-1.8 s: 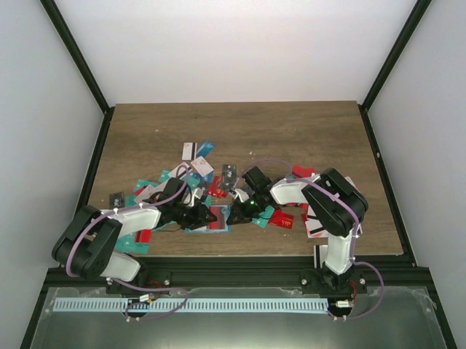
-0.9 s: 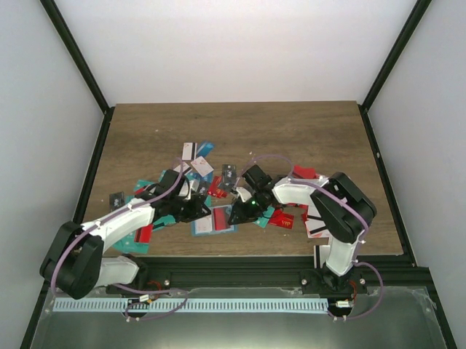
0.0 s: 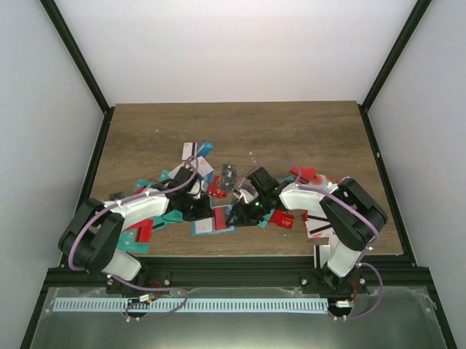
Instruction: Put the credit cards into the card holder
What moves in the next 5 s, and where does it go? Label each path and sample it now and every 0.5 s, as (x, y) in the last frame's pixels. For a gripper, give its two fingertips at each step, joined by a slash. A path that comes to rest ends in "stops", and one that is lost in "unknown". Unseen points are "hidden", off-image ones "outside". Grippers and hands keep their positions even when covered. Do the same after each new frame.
red card with dark stripe: (221, 219) (220, 219) (220, 219) (220, 219) (221, 219) (221, 219) (221, 219) (221, 219) (220, 218) (217, 218) (208, 219)
robot's left gripper: (213, 215)/(214, 215) (215, 217)/(215, 217) (215, 218)/(215, 217) (215, 218)/(216, 218) (216, 218)/(217, 218) (217, 218)/(217, 218) (217, 218)/(217, 218) (216, 218)/(217, 218) (217, 218)/(217, 218) (215, 215)/(215, 215) (198, 214)/(199, 213)
robot's right gripper: (227, 224)/(234, 225) (227, 227)/(234, 228) (226, 225)/(233, 226) (227, 225)/(233, 226) (224, 222)/(230, 223) (224, 223)/(231, 224) (224, 223)/(231, 223) (225, 223)/(232, 224) (223, 223)/(230, 224) (213, 217)/(220, 218) (198, 224)/(206, 224)

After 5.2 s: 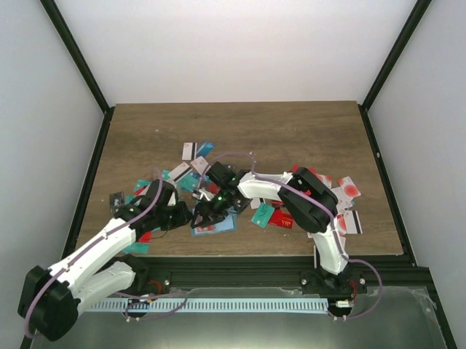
white card with red pattern and black stripe: (322, 256) (322, 256) (322, 256) (322, 256) (322, 256) (322, 256) (322, 256) (322, 256) (322, 255) (318, 251) (299, 229)
robot's left gripper: (191, 217)/(193, 216) (195, 216)/(196, 216) (231, 200)/(232, 199) (262, 205)/(263, 205) (256, 213)/(257, 213) (255, 213)/(256, 213) (254, 213)/(255, 213) (252, 214)/(253, 214) (252, 213)/(253, 213) (253, 211)/(254, 211) (250, 197)/(251, 197)
robot's right gripper: (192, 226)/(201, 226) (205, 194)/(217, 193) (277, 190)/(300, 201) (301, 216)/(323, 234) (309, 221)/(330, 239) (315, 232)/(333, 248) (319, 240)/(332, 250) (322, 246)/(328, 250) (322, 246)/(323, 247) (320, 242)/(320, 242) (306, 219)/(306, 219)

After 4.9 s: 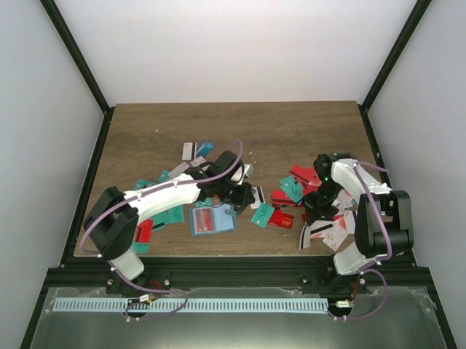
white card with red pattern and black stripe: (305, 236) (276, 206) (247, 187) (236, 196) (226, 206) (223, 209) (222, 211) (215, 213) (210, 209) (210, 212) (214, 212)
robot's left gripper: (253, 200)/(254, 200) (235, 178)/(236, 178) (215, 172)/(224, 172) (215, 179)/(220, 185) (212, 192)/(216, 200) (220, 200)/(222, 205) (222, 208)/(222, 208) (216, 214)/(216, 214) (210, 204)/(210, 204) (210, 207)/(211, 207) (214, 207)/(214, 207)
robot's right gripper: (309, 225)/(309, 225) (283, 199)/(283, 199) (254, 179)/(254, 179) (238, 193)/(238, 193) (237, 198)/(237, 198) (234, 204)/(234, 204) (234, 205)/(234, 203) (234, 205)/(241, 195) (239, 204)/(247, 202) (240, 215)/(245, 215) (240, 220)/(243, 220)

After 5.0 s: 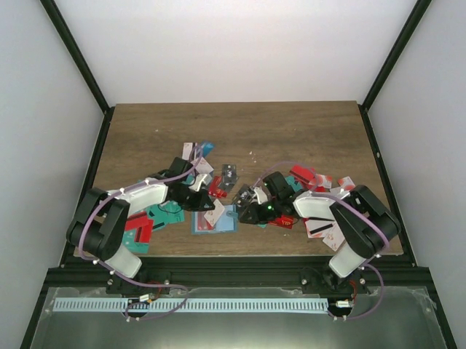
white card with red pattern and black stripe: (214, 212) (216, 216) (217, 216) (218, 217) (218, 219) (221, 220) (222, 220) (226, 221) (225, 222) stops
robot's left gripper: (214, 208)/(214, 208) (215, 211)/(215, 211) (216, 211)/(216, 211) (217, 213)/(217, 213) (216, 215)/(217, 215) (219, 216)/(219, 216) (219, 216)/(219, 216) (222, 219)/(222, 219) (221, 221)/(224, 218) (210, 227)/(220, 223) (212, 228)/(216, 227)

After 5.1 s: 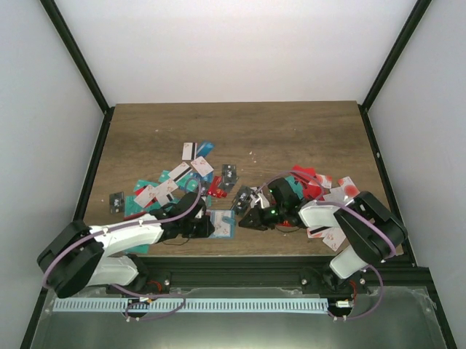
white card with red pattern and black stripe: (222, 224) (225, 222) (226, 222) (225, 220) (224, 219) (221, 217) (217, 217) (212, 220) (213, 219) (213, 219) hidden
robot's left gripper: (211, 230)/(214, 230) (216, 229)/(218, 229) (217, 229)/(218, 229) (217, 229)/(219, 229) (218, 230)/(219, 230) (217, 225)/(218, 225) (213, 229)/(214, 229) (198, 227)/(200, 227) (178, 229)/(182, 228) (181, 227)/(184, 225) (190, 224)/(192, 223)
robot's right gripper: (239, 225)/(241, 225) (234, 231)/(236, 232) (231, 227)/(235, 228) (230, 226)/(234, 227) (225, 229)/(229, 229) (222, 225)/(229, 225) (217, 226)/(225, 225) (209, 228)/(218, 226) (209, 228)/(220, 225) (207, 225)/(218, 222) (196, 224)/(207, 220)

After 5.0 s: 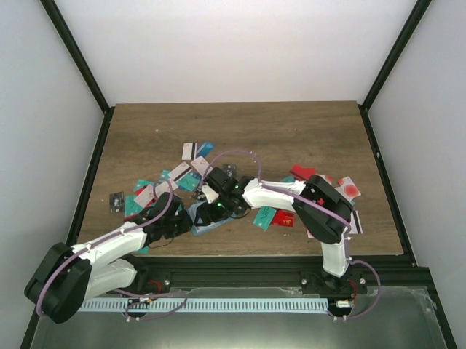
robot's left gripper: (190, 224)/(192, 223) (188, 223)/(191, 222) (198, 217)/(200, 216) (206, 213)/(208, 213) (221, 198)/(223, 198) (232, 197)/(235, 196) (223, 187)/(229, 186) (217, 203)/(222, 202) (249, 199)/(255, 199) (243, 186)/(252, 187) (250, 216)/(253, 217)
robot's right gripper: (196, 224)/(207, 220) (197, 218)/(209, 213) (199, 213)/(209, 208) (209, 211)/(220, 207) (223, 202)/(235, 199) (225, 201)/(235, 198) (223, 205)/(231, 201) (261, 193)/(274, 194) (279, 203)/(291, 211) (273, 200)/(283, 208) (270, 207)/(280, 214)

